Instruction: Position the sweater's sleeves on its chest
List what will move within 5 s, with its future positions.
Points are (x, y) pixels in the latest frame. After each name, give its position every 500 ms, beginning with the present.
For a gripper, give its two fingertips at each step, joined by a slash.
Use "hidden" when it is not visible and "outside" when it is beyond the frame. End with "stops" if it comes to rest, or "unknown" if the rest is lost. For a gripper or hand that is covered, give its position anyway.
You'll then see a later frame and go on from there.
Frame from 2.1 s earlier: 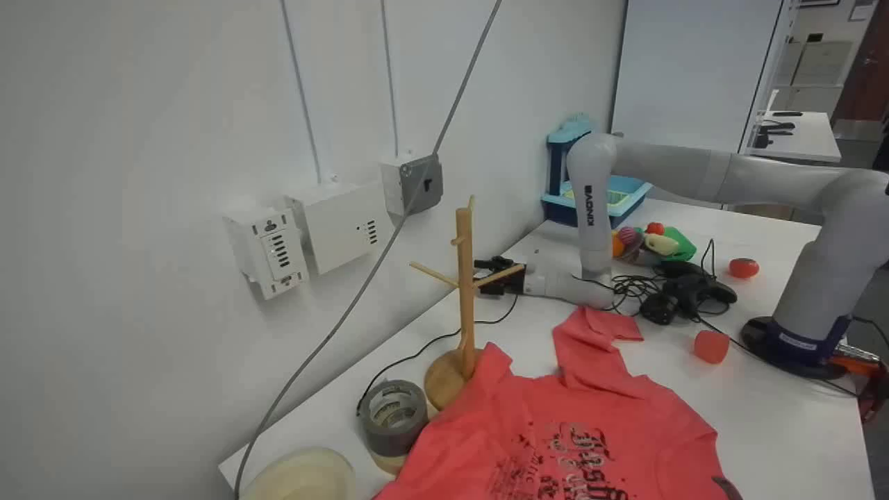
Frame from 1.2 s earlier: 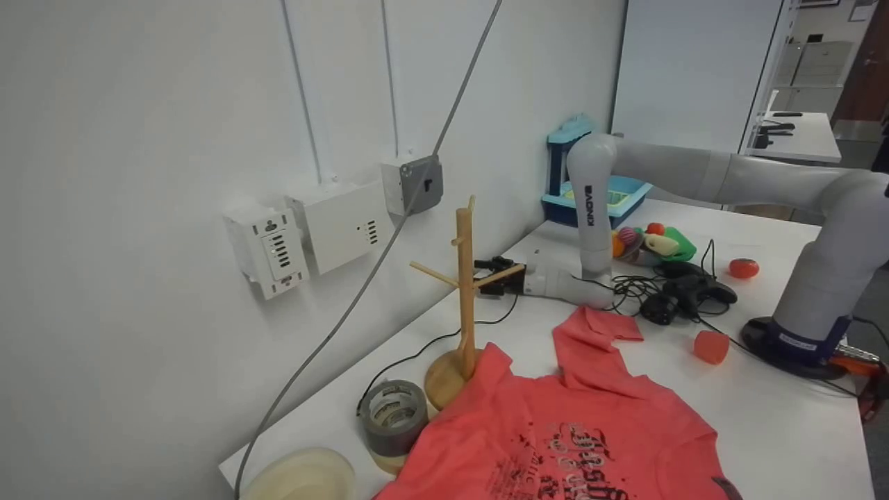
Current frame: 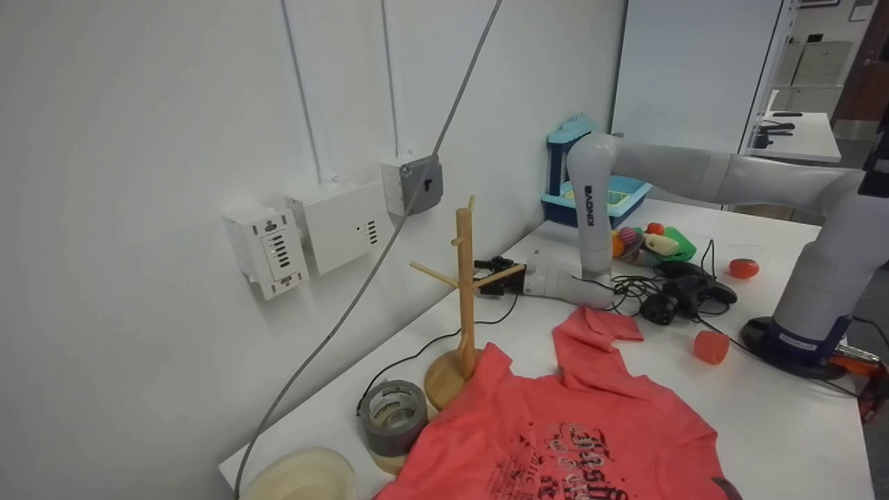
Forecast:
gripper: (877, 169)/(873, 193) (809, 205)/(796, 233) (767, 227)/(742, 253) (760, 256)/(736, 285) (709, 283)/(676, 306) (710, 286)/(676, 310) (697, 313)/(658, 332) (669, 320)/(625, 330) (666, 326)/(622, 336) (664, 331)/(618, 338) (653, 325)/(607, 326)

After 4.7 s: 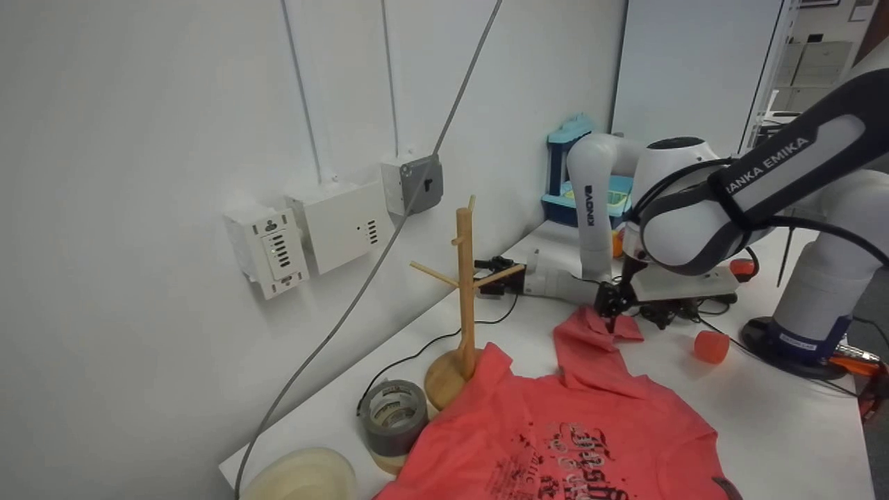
gripper: (659, 326)/(613, 330) (645, 324)/(599, 323) (637, 326)/(593, 322) (630, 328)/(592, 323) (611, 324)/(598, 322) (606, 306)/(603, 306) (605, 282)/(603, 282) (617, 304)/(615, 305) (639, 354)/(636, 355) (659, 404)/(648, 410) (680, 410)/(644, 433)

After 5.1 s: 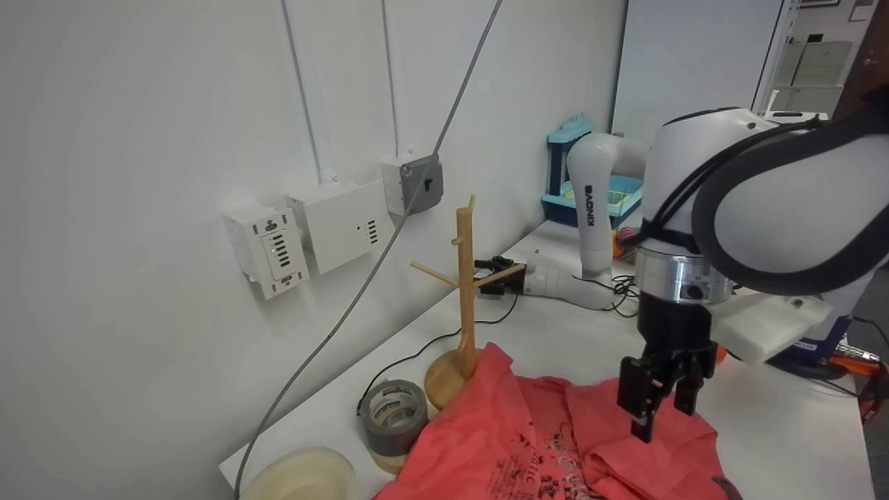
gripper: (682, 410)/(644, 435) (704, 434)/(668, 472) (709, 435)/(673, 474) (703, 495)/outside outside outside outside outside outside outside outside

